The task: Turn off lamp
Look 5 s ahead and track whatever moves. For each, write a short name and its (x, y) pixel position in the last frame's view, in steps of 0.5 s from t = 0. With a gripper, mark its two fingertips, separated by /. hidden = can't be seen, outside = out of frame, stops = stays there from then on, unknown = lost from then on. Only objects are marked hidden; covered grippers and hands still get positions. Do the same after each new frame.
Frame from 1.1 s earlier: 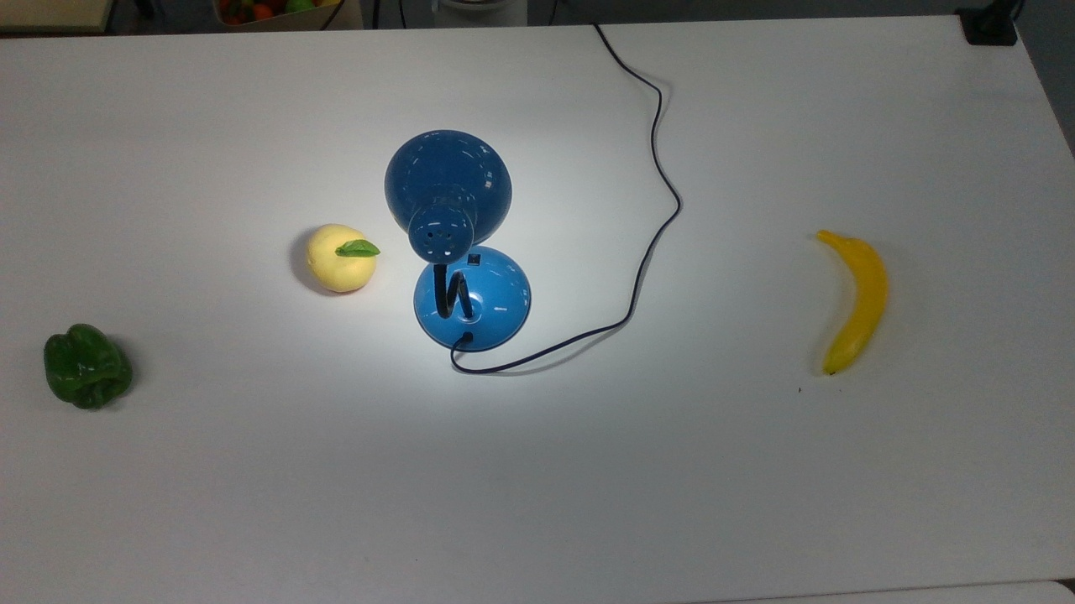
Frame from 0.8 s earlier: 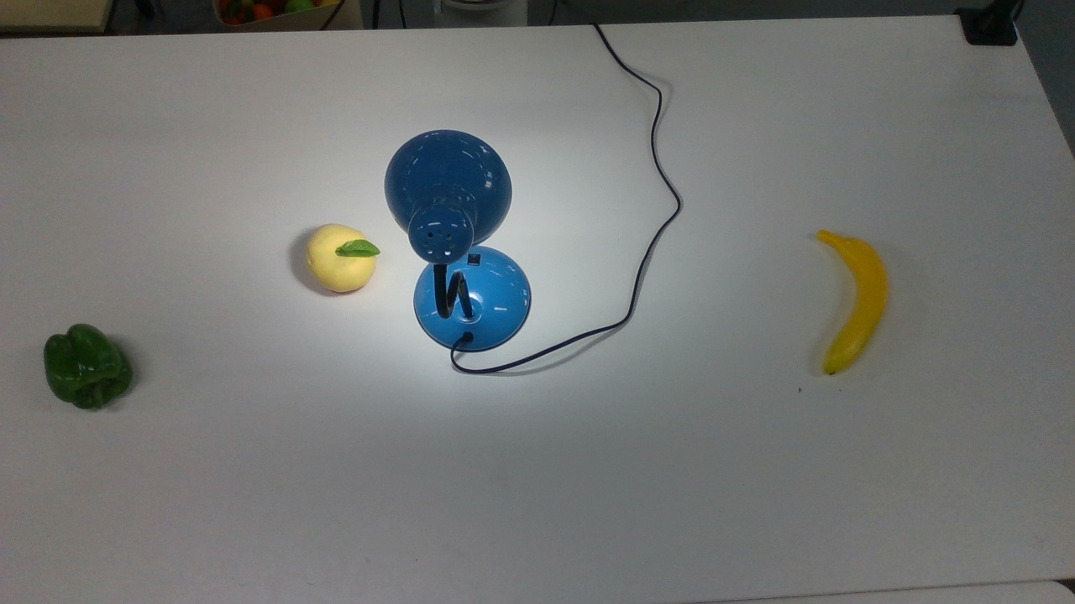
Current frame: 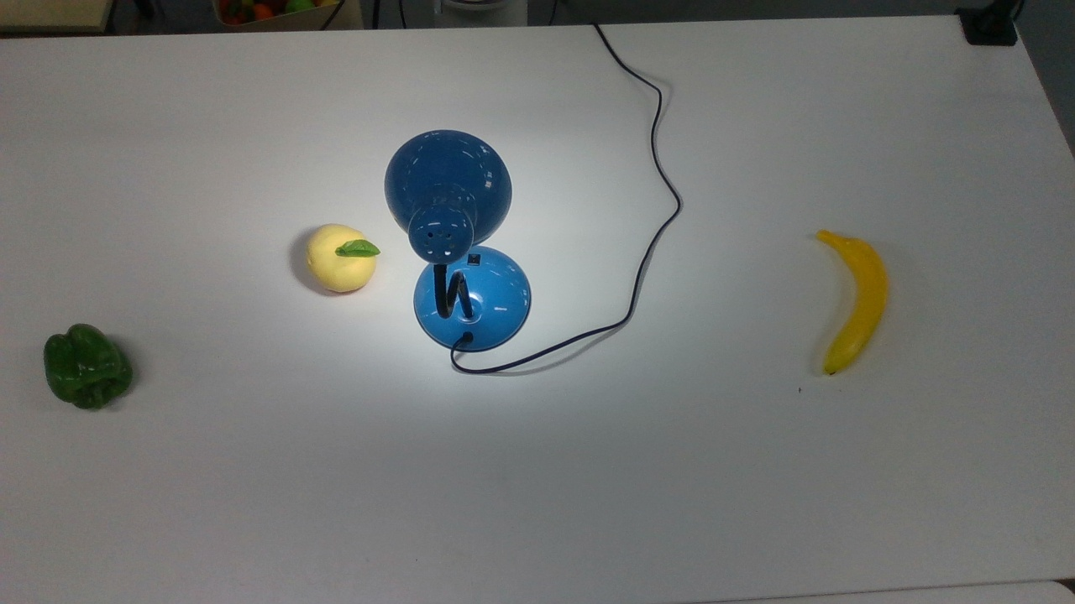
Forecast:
robot gripper: outside outside outside outside (384, 33)/(393, 34) (395, 93)/(404, 94) (419, 154)/(427, 154) (450, 202)/(459, 202) (471, 239)/(480, 239) (475, 255)/(484, 255) (474, 257)/(482, 257)

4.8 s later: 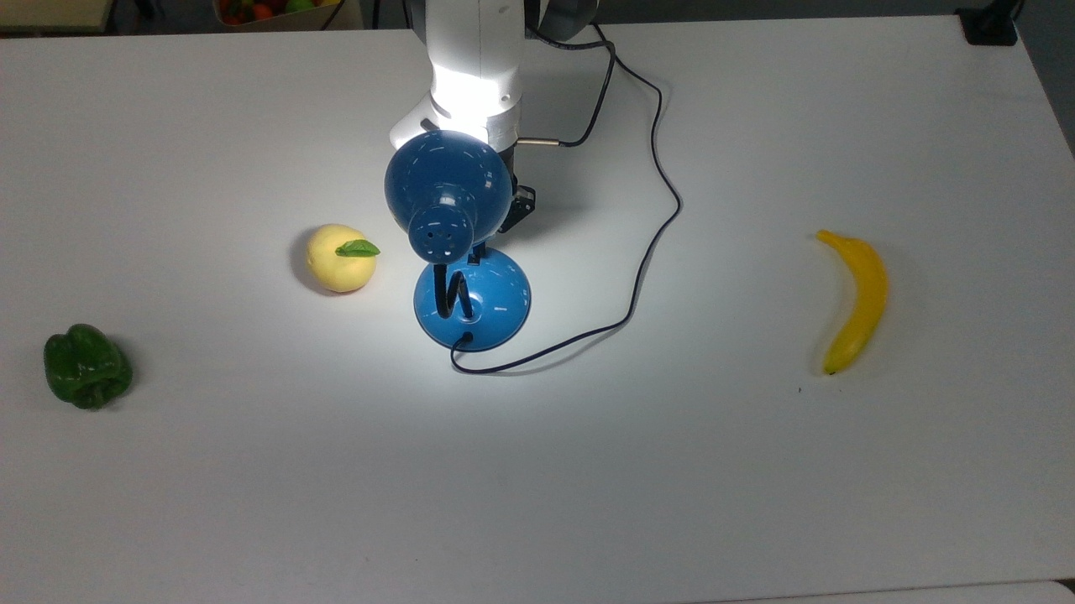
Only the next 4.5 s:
robot gripper: (475, 257)/(484, 257) (472, 258)/(481, 258) (471, 258)/(479, 258) (470, 260)/(479, 260) (463, 247)/(471, 247) (451, 195)/(459, 195) (440, 113)/(447, 113) (434, 62)/(447, 63) (399, 37)/(445, 40) (358, 17)/(462, 27)

